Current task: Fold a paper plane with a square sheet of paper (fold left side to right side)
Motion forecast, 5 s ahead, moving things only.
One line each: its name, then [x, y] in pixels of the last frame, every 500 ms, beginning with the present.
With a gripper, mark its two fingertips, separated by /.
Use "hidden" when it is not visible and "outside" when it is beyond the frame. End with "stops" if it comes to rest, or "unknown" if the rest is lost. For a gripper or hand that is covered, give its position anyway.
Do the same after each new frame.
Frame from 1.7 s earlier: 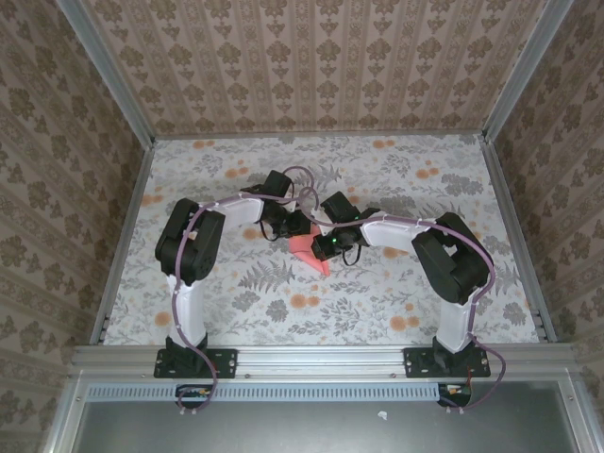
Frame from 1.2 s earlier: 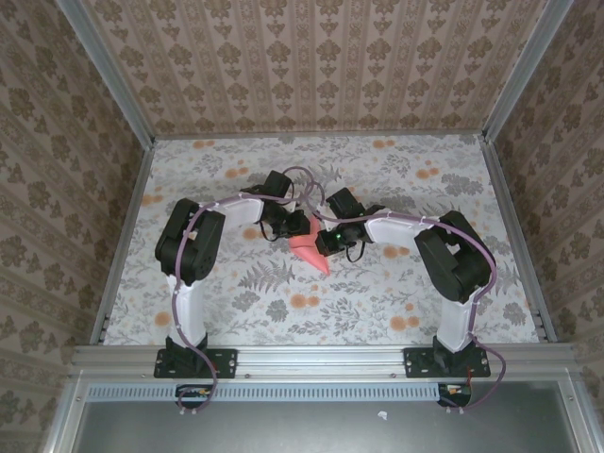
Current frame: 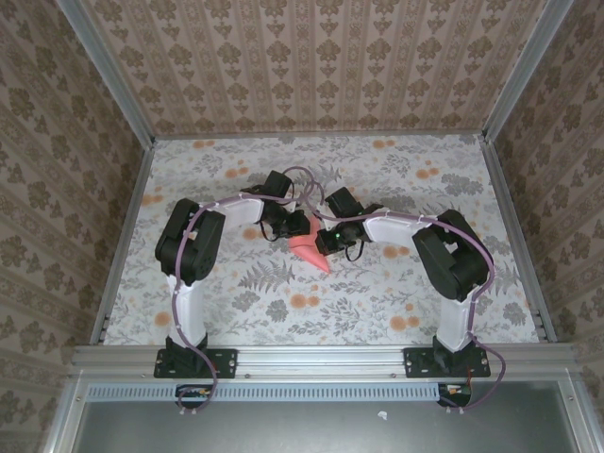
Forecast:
robot's left gripper: [304, 235]/[308, 235] [304, 235]/[308, 235] [294, 225]/[302, 223] [302, 243]/[306, 242] [308, 248]/[311, 247] [306, 251]/[309, 251] stops
robot's right gripper: [319, 248]/[319, 248] [320, 250]/[320, 250] [320, 250]/[320, 250] [320, 251]/[320, 250] [320, 251]/[320, 251] [320, 251]/[320, 251] [321, 250]/[321, 250] [324, 244]/[329, 243] [312, 268]/[315, 268] [313, 266]/[315, 266] [317, 270]/[319, 270]

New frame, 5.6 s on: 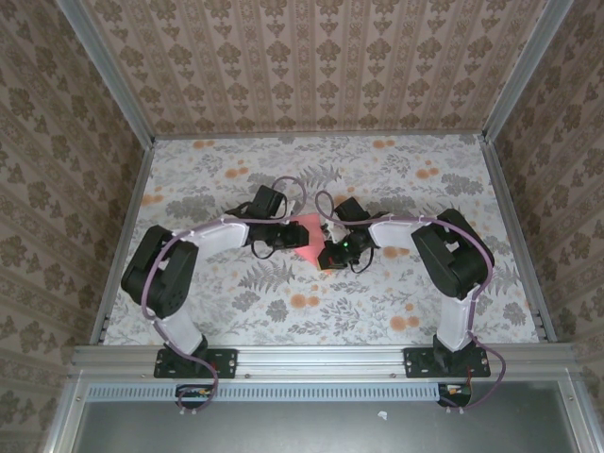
robot's left gripper: [302, 244]/[308, 243] [315, 256]/[316, 256] [314, 261]/[314, 261] [306, 257]/[307, 257] [294, 248]/[294, 248] [306, 253]/[306, 253] [307, 252]/[307, 252] [307, 252]/[307, 252] [297, 235]/[306, 234] [275, 251]/[288, 245] [288, 252]/[302, 246]
robot's right gripper: [321, 269]/[321, 269] [321, 269]/[321, 269] [321, 269]/[321, 269] [321, 269]/[321, 269] [321, 269]/[321, 269] [321, 269]/[321, 269] [321, 269]/[321, 269] [332, 275]/[332, 275] [329, 260]/[338, 260] [314, 247]/[324, 246] [321, 244]/[322, 244]

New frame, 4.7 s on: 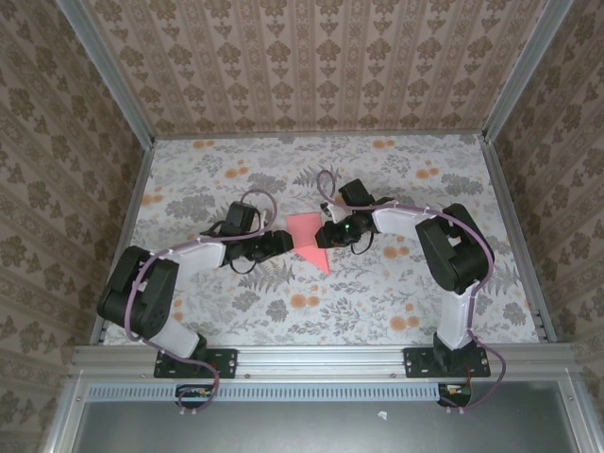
robot's left gripper: [278, 252]/[292, 246] [293, 248]/[306, 243] [304, 240]/[311, 237] [305, 238]/[310, 236] [305, 236]/[309, 234] [300, 234]/[307, 231] [284, 233]/[291, 229] [300, 243]/[308, 239] [302, 244]/[312, 240] [299, 240]/[307, 236] [302, 245]/[311, 241]
robot's right gripper: [316, 246]/[321, 245] [323, 245]/[323, 245] [328, 241]/[340, 238] [313, 266]/[326, 258] [312, 261]/[322, 254] [317, 259]/[320, 258] stops

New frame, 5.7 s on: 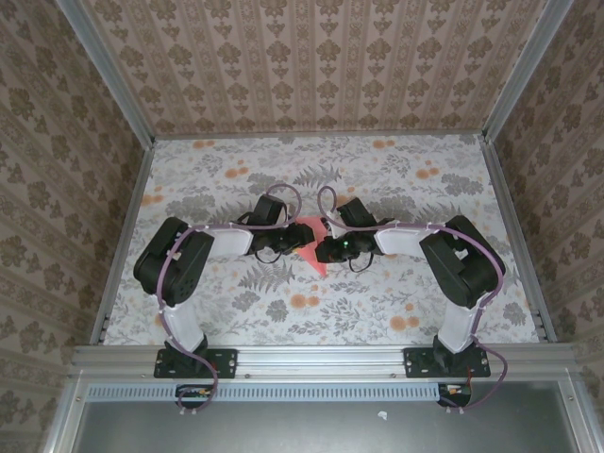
robot's left gripper: [304, 245]/[313, 240] [304, 245]/[313, 240] [304, 245]/[313, 240] [304, 245]/[313, 240] [304, 245]/[313, 240] [304, 245]/[313, 240] [300, 243]/[311, 238] [319, 234]/[323, 232] [316, 241]/[320, 240] stops
robot's right gripper: [316, 258]/[319, 258] [319, 246]/[325, 247] [315, 248]/[320, 249] [319, 249]/[319, 249] [323, 251]/[323, 251] [326, 254]/[326, 254] [326, 254]/[326, 254] [326, 254]/[326, 254] [326, 254]/[326, 254] [325, 252]/[329, 253] [320, 254]/[322, 255]

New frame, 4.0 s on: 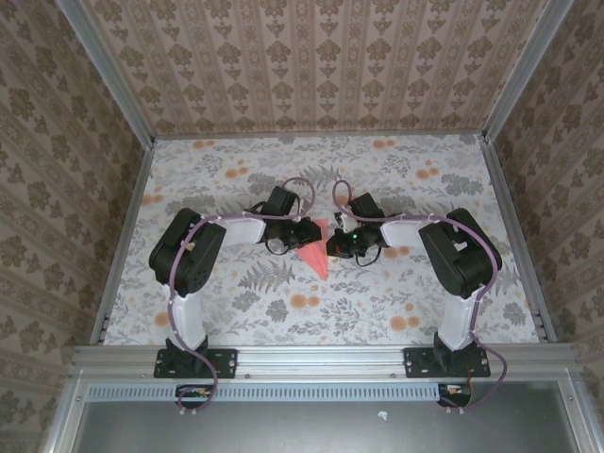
robot's right gripper: [326, 254]/[326, 254] [325, 253]/[329, 253] [320, 254]/[322, 255] [315, 264]/[317, 265] [318, 270]/[320, 270] [319, 274]/[322, 274] [325, 281]/[326, 281] [324, 269]/[324, 269] [319, 260]/[319, 260] stops

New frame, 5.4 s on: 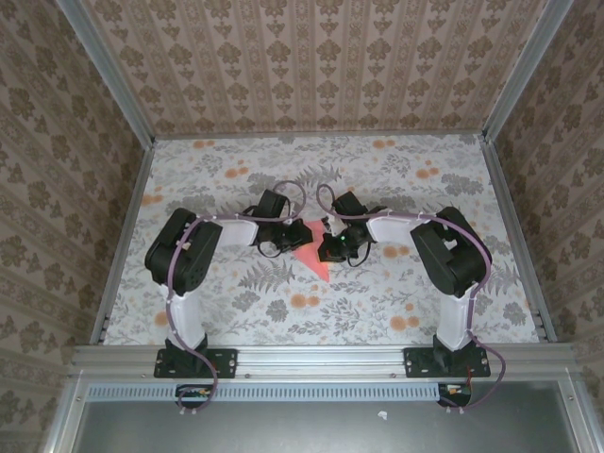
robot's left gripper: [309, 242]/[311, 241] [307, 232]/[309, 231] [301, 220]/[303, 219] [291, 215]/[292, 214] [313, 232]/[315, 232] [312, 236]/[314, 235] [313, 235]/[315, 235] [313, 235]/[315, 235] [313, 235]/[315, 235] [313, 236]/[315, 236] [300, 214]/[310, 210]
robot's right gripper: [321, 262]/[321, 262] [321, 262]/[322, 262] [322, 261]/[322, 261] [322, 261]/[322, 261] [324, 261]/[324, 261] [329, 259]/[329, 259] [315, 255]/[316, 255] [317, 254]/[317, 254] [324, 264]/[324, 265] [334, 277]/[334, 277] [336, 250]/[348, 251]

